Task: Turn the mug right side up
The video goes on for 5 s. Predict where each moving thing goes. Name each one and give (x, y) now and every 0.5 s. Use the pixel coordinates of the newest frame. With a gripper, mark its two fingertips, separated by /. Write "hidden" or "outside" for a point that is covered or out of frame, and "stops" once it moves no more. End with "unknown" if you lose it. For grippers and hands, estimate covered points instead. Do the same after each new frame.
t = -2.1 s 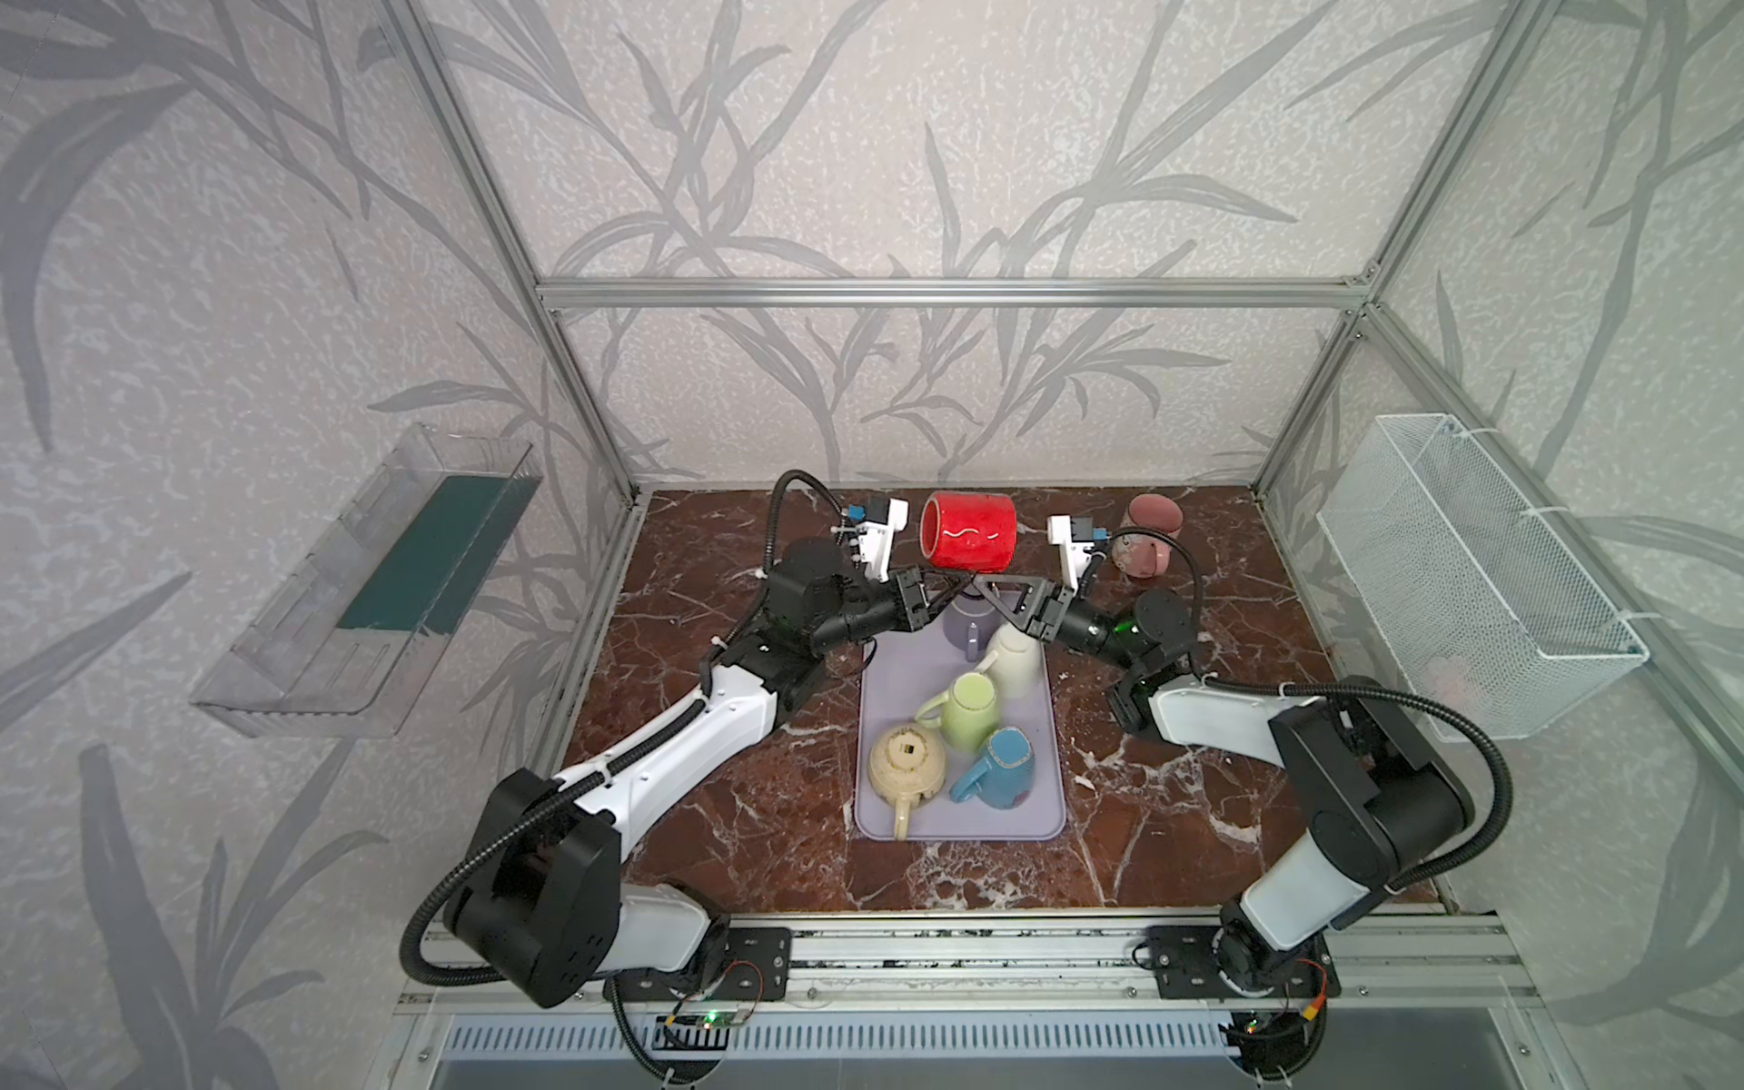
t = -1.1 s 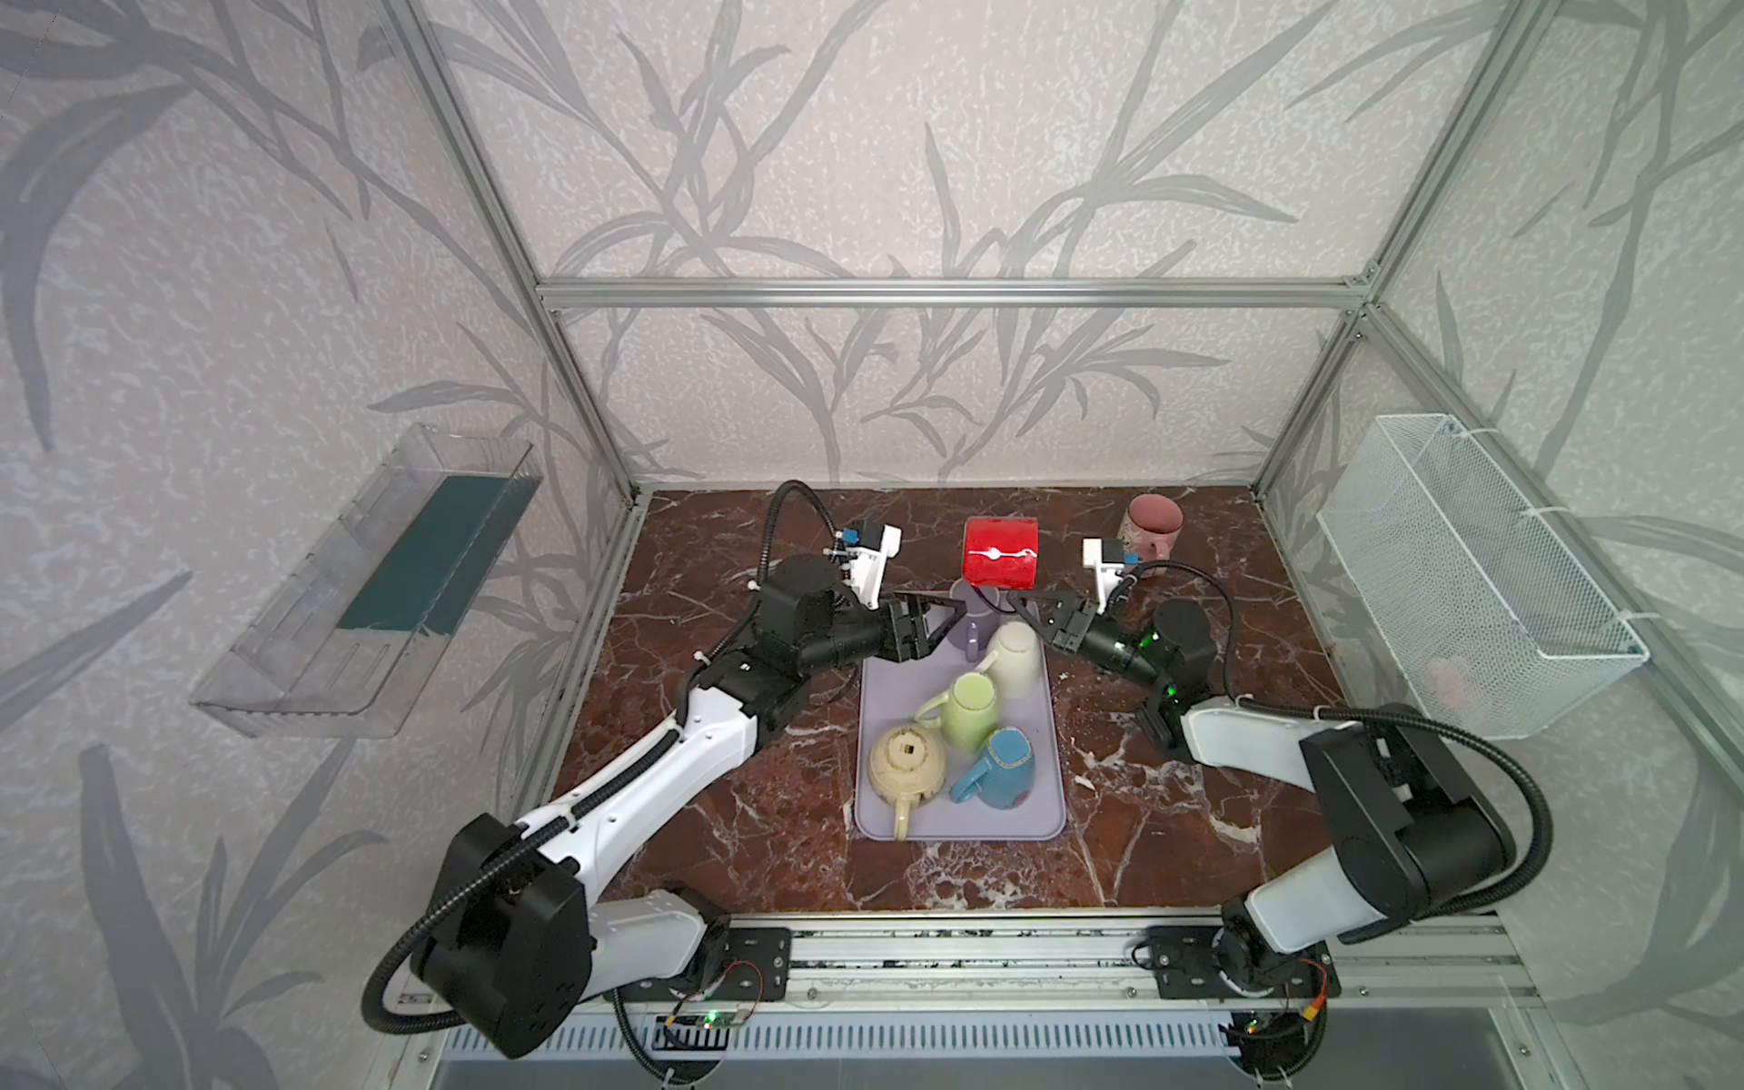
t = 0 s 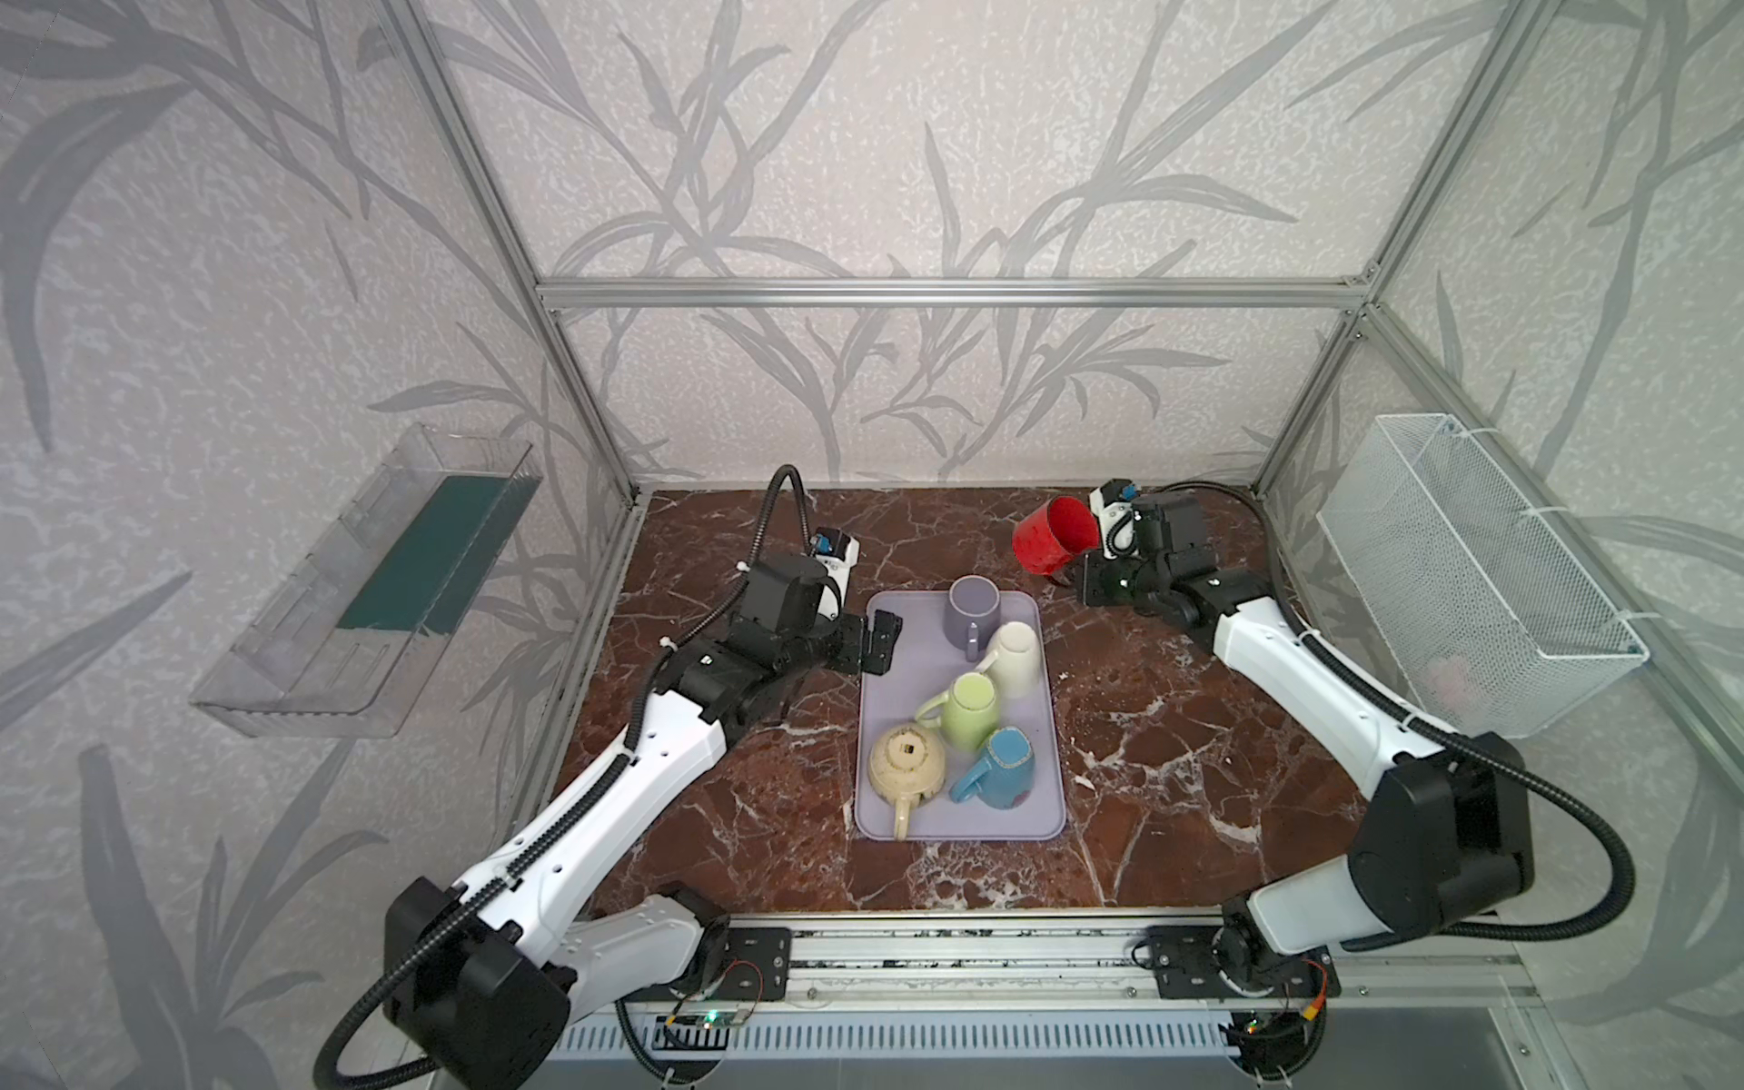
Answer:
red mug: (1052, 537) (1068, 545) (1082, 550) stops
robot's left gripper: (831, 609)/(900, 624) (828, 625)/(896, 640) (828, 630)/(896, 645) (828, 629)/(895, 646) (828, 629)/(896, 645) (831, 631)/(897, 647) (833, 628)/(895, 643) (871, 614)/(918, 626) (912, 616)/(957, 627) (931, 612)/(979, 623) (930, 618)/(978, 628)
robot's right gripper: (1067, 568)/(1075, 568) (1080, 570)/(1089, 569) (1086, 573)/(1095, 572) (1090, 569)/(1100, 568) (1095, 569)/(1104, 568) (1087, 565)/(1113, 562) (1090, 562)/(1123, 561) (1038, 665)/(1067, 663) (1065, 666)/(1096, 668) stops

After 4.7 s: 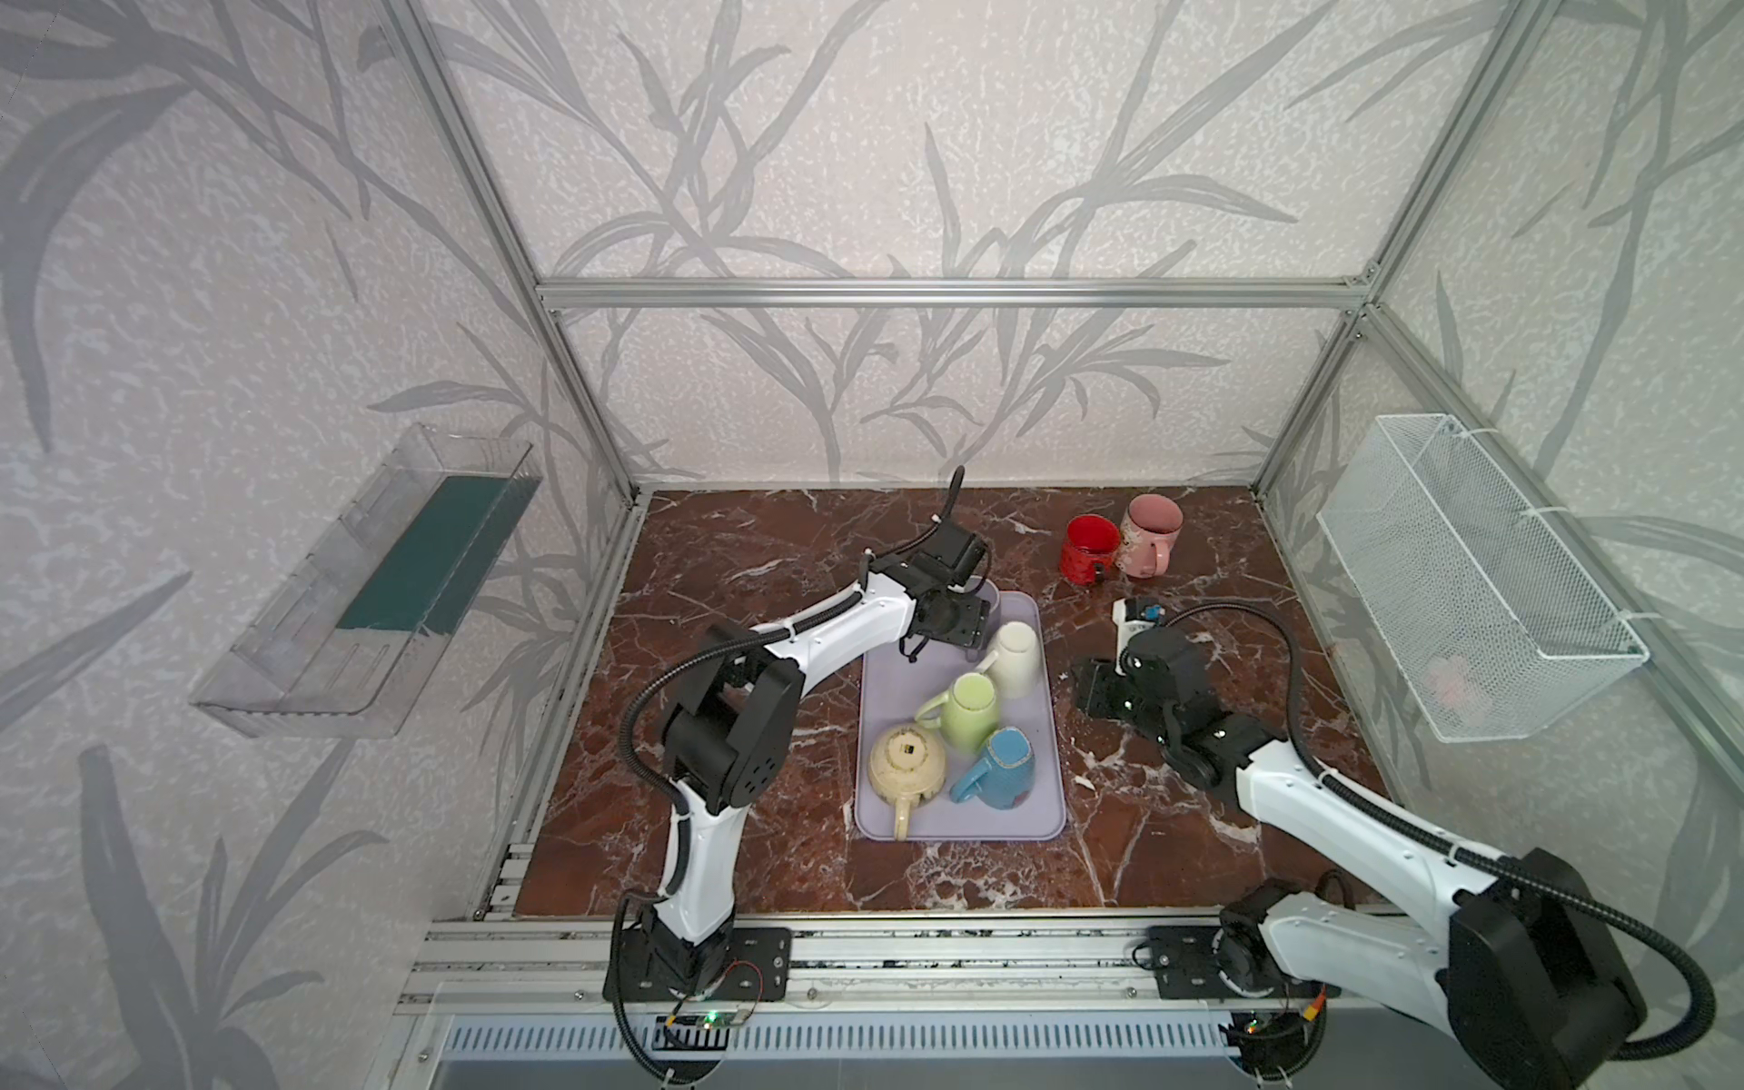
purple mug: (973, 613) (973, 613) (970, 613) (966, 613) hidden hidden hidden (956, 608) (952, 603) (942, 595) (939, 577)
robot's left gripper: (930, 618)/(978, 628) (931, 620)/(979, 630) (939, 622)/(974, 630) (937, 624)/(953, 629) (936, 620)/(958, 629) (940, 630)/(961, 638) (949, 630)/(954, 632) (941, 637)/(946, 639) (930, 625)/(935, 626) (926, 628)/(931, 630) (913, 621)/(918, 621)
robot's right gripper: (1070, 664)/(1101, 667) (1064, 665)/(1096, 669) (1062, 666)/(1093, 669) (1061, 666)/(1092, 670) (1060, 667)/(1091, 671) (1059, 667)/(1089, 670) (1059, 667)/(1089, 670) (1052, 670)/(1082, 671) (1046, 666)/(1074, 663) (1029, 657)/(1050, 648) (1011, 655)/(1024, 645)

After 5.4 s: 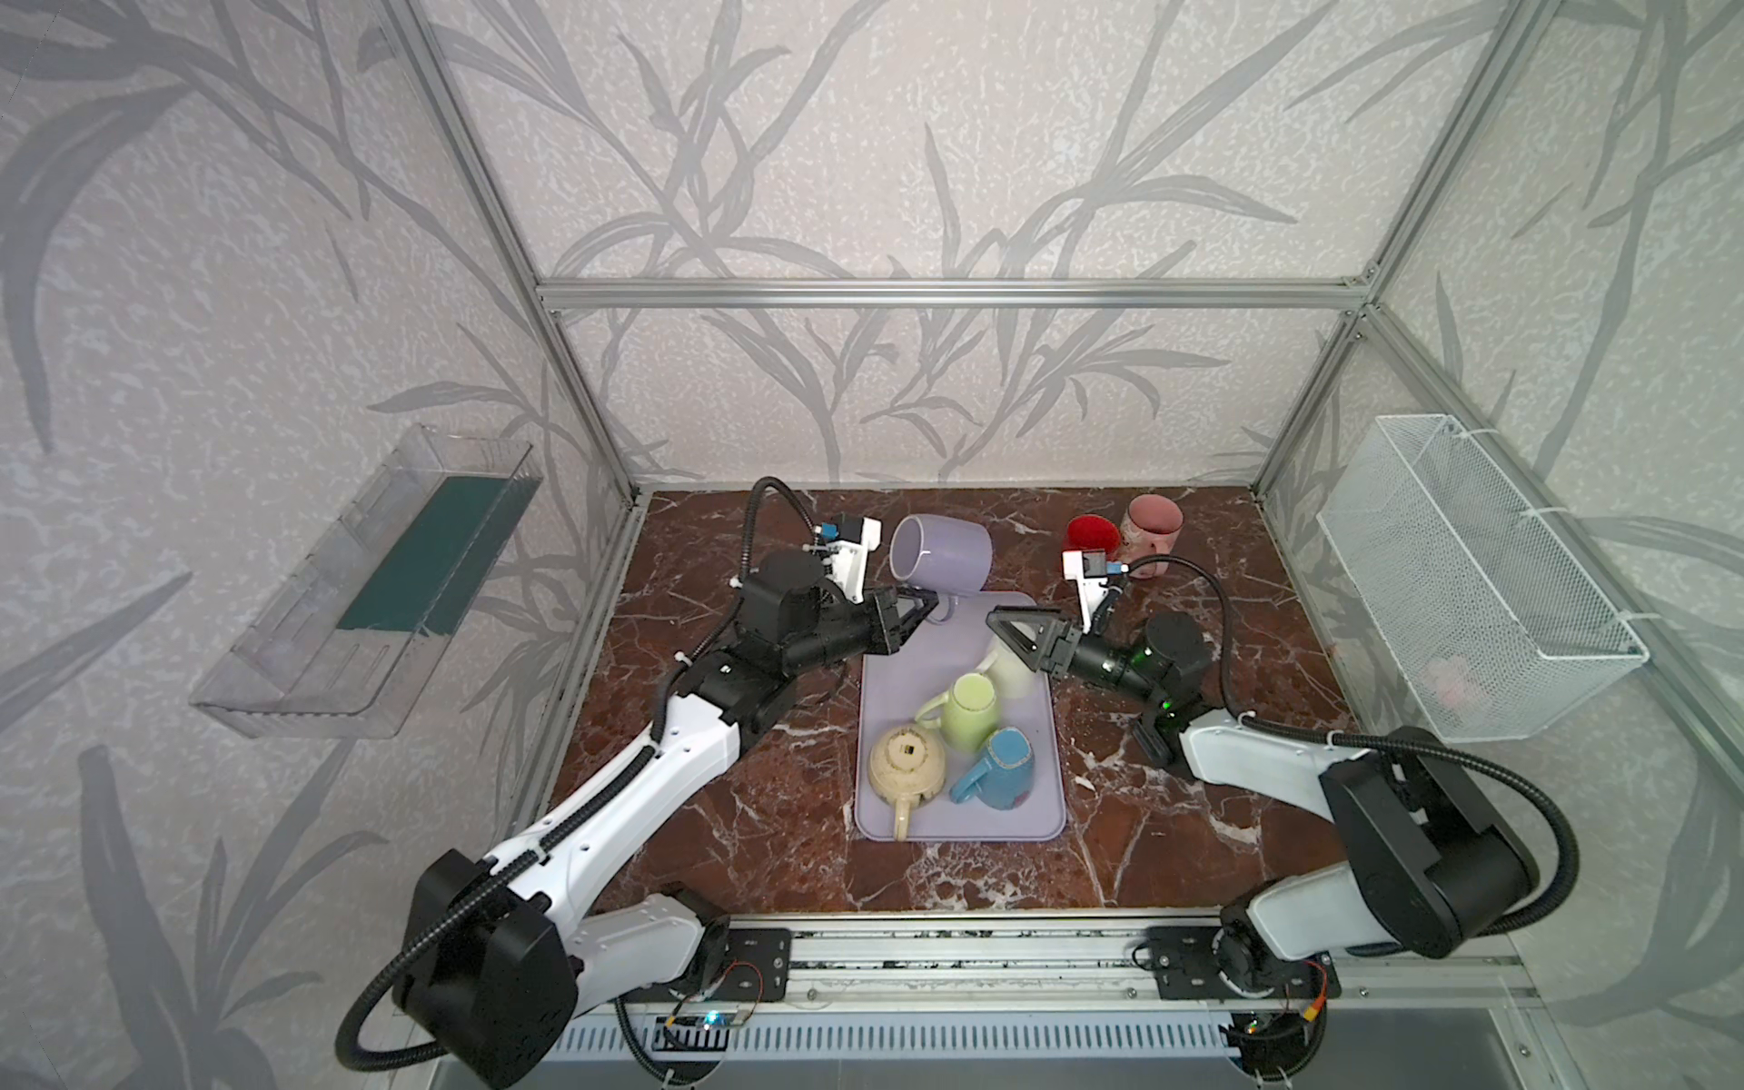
purple mug: (940, 556) (950, 544) (960, 532) (967, 524) (975, 525) (988, 535) (1002, 545) (1019, 542) stops
robot's left gripper: (930, 596)/(933, 596) (941, 582)/(945, 582) (953, 574)/(956, 574) (963, 566)/(966, 566) (966, 562)/(968, 562) (953, 575)/(977, 573) (888, 594)/(939, 596) (821, 618)/(891, 616) (784, 617)/(857, 609) (768, 617)/(842, 606) (768, 620)/(842, 608)
robot's right gripper: (989, 616)/(994, 611) (976, 592)/(975, 589) (968, 579)/(966, 577) (968, 571)/(967, 570) (971, 562)/(971, 563) (991, 576)/(990, 576) (1013, 588)/(1015, 589) (1032, 578)/(1039, 579) (1037, 568)/(1046, 568) stops

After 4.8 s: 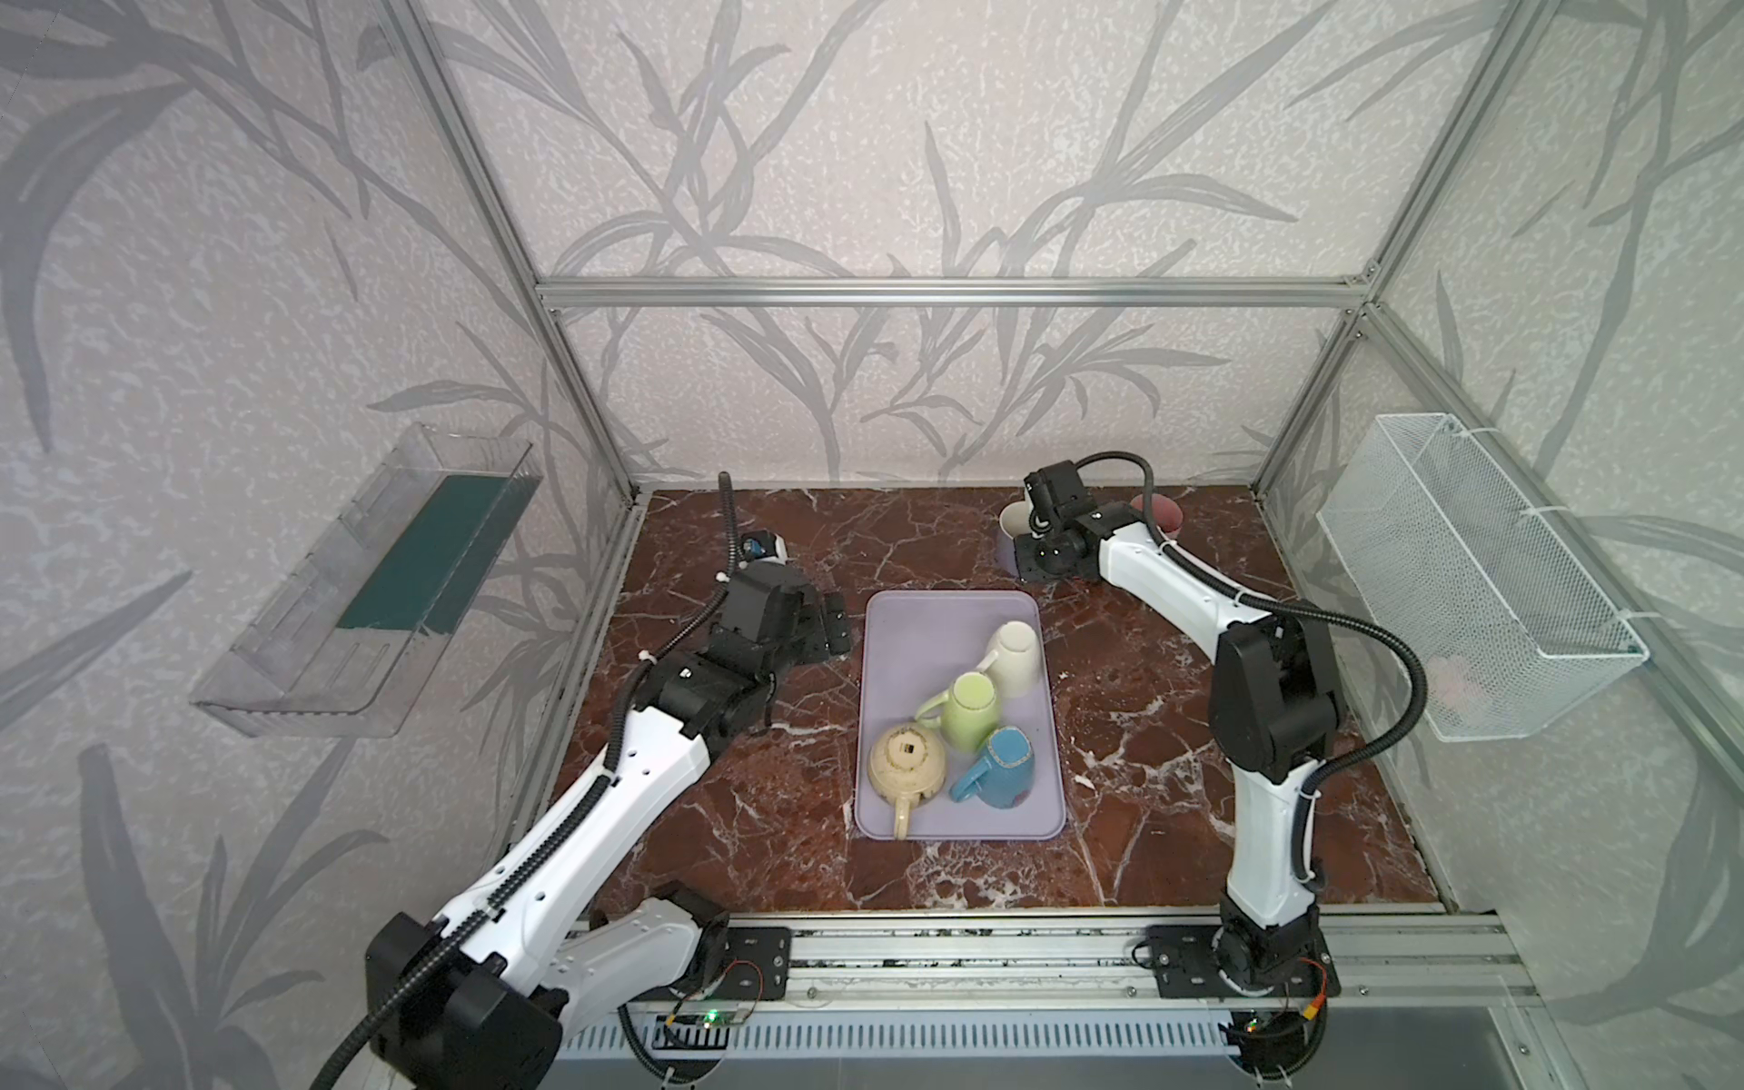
white mug: (1008, 657) (1008, 657) (1008, 657) (1008, 657) (1008, 657) (1008, 657) (1008, 656) (1005, 647) (1002, 629) stops
robot's left gripper: (765, 617)/(839, 605) (772, 622)/(846, 611) (780, 625)/(852, 616) (795, 630)/(864, 625) (801, 630)/(868, 626) (803, 630)/(869, 627) (802, 630)/(869, 626) (802, 630)/(869, 626) (803, 631)/(869, 627) (822, 640)/(870, 638) (870, 611)/(896, 610)
robot's right gripper: (1033, 561)/(1042, 559) (1035, 573)/(1045, 572) (1042, 571)/(1052, 570) (1035, 564)/(1060, 560) (1049, 568)/(1080, 564) (1049, 661)/(1079, 654) (1026, 679)/(1054, 673) (1011, 664)/(1039, 659) (1003, 644)/(1031, 640) (1004, 638)/(1031, 635) (1023, 649)/(1050, 647)

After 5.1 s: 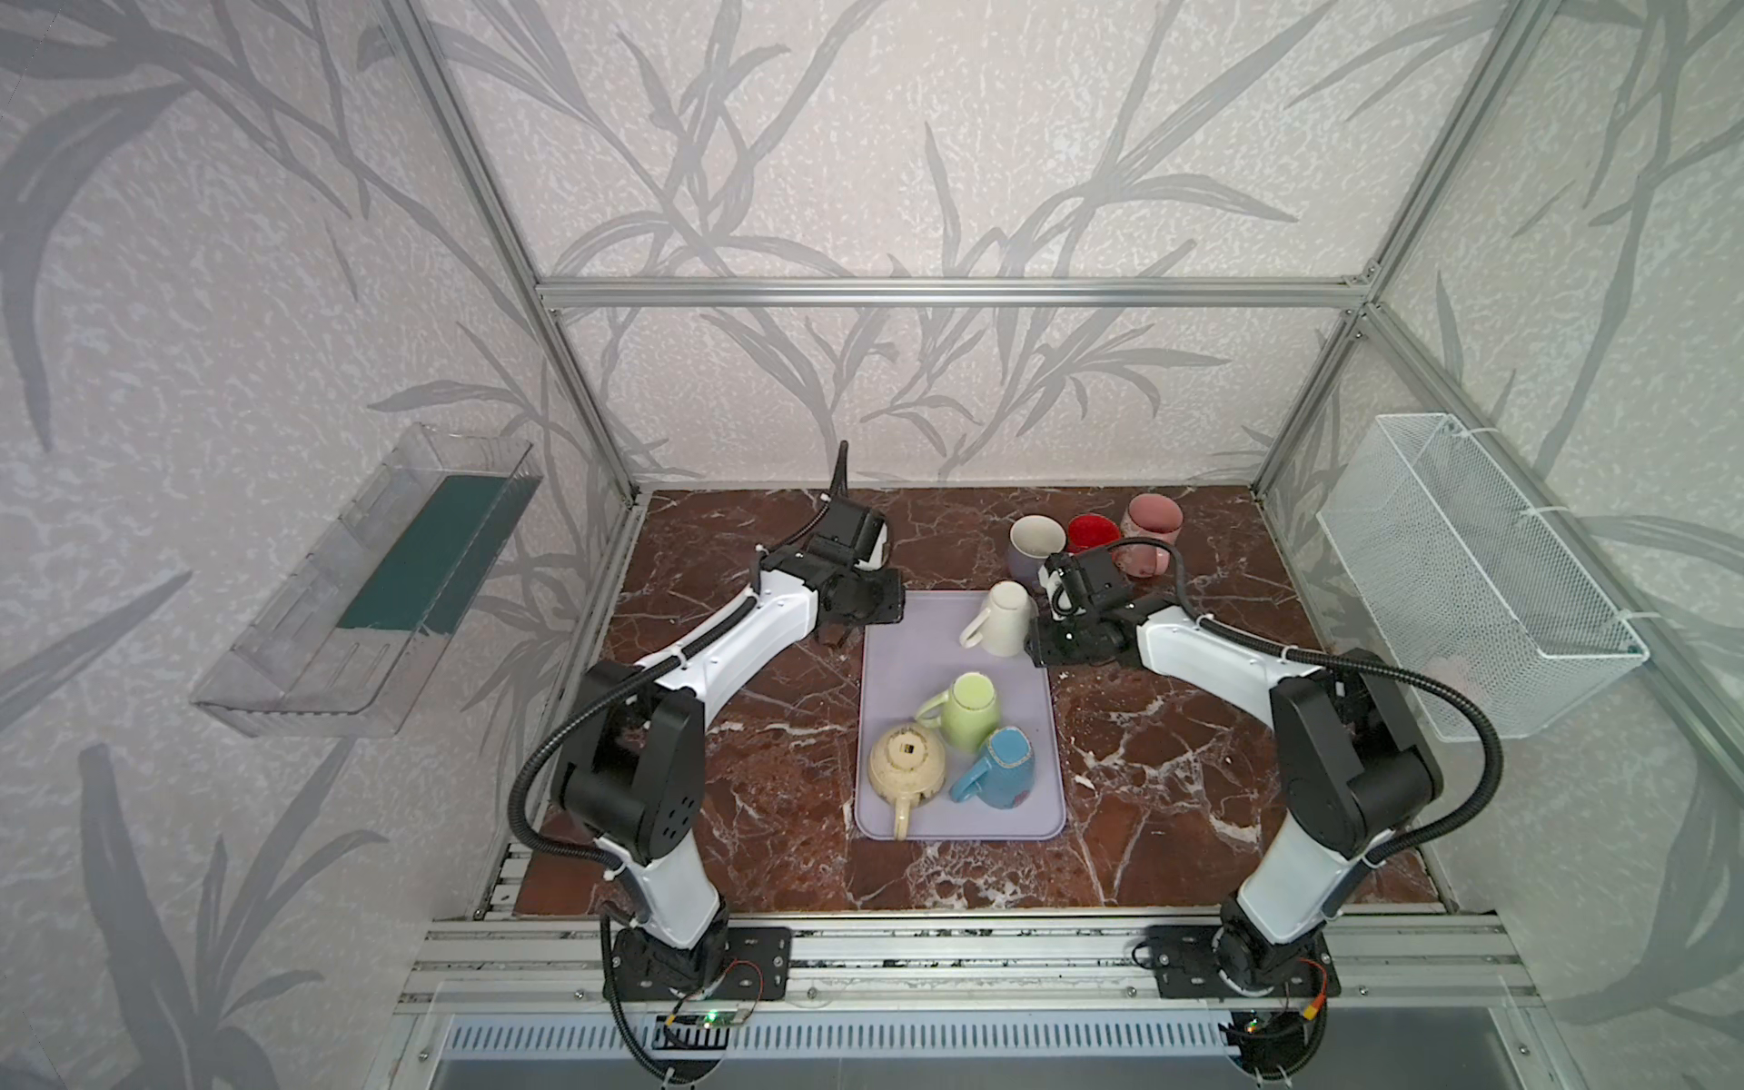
robot's left gripper: (882, 606)/(905, 605) (939, 606)/(946, 606) (965, 614)/(970, 614) (983, 644)/(988, 645) (965, 606)/(970, 607) (967, 604)/(971, 605) (979, 626)/(981, 626) (997, 644)/(1000, 644) (975, 616)/(978, 617) (888, 635)/(915, 643) (830, 675)/(886, 695)

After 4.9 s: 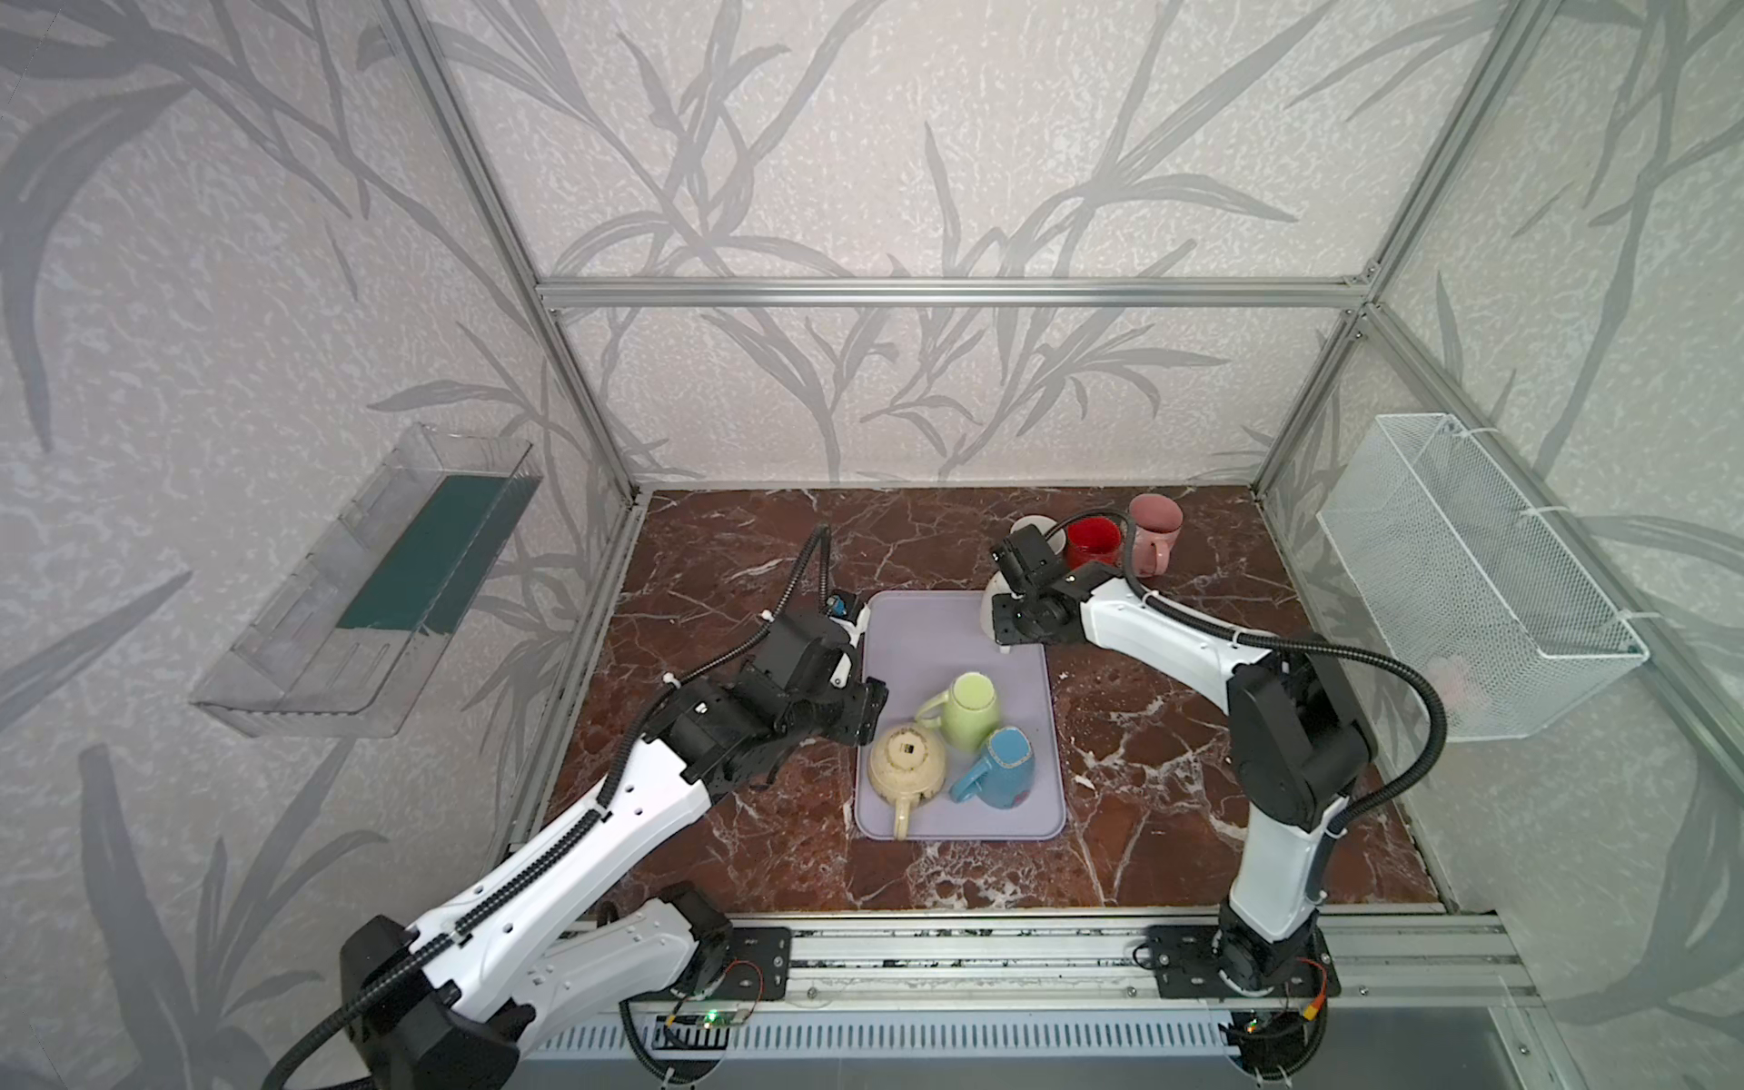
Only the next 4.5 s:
white mug: (1008, 608) (1008, 608) (1008, 608) (1008, 608) (1008, 608) (1005, 600) (1001, 588) (998, 577) (1011, 560) (1016, 554)
robot's left gripper: (836, 679)/(885, 696) (811, 666)/(883, 690) (808, 664)/(881, 689) (809, 665)/(882, 689) (810, 665)/(882, 690) (813, 666)/(882, 690) (845, 671)/(897, 683) (924, 659)/(949, 664) (969, 635)/(987, 639) (989, 601)/(999, 604)
robot's right gripper: (1005, 622)/(1032, 621) (1004, 620)/(1027, 618) (1013, 629)/(1027, 627) (1017, 633)/(1027, 632) (1021, 634)/(1029, 633) (1019, 626)/(1027, 625) (1010, 625)/(1017, 624) (994, 618)/(998, 617) (1004, 597)/(1005, 596) (1006, 596)/(1006, 595)

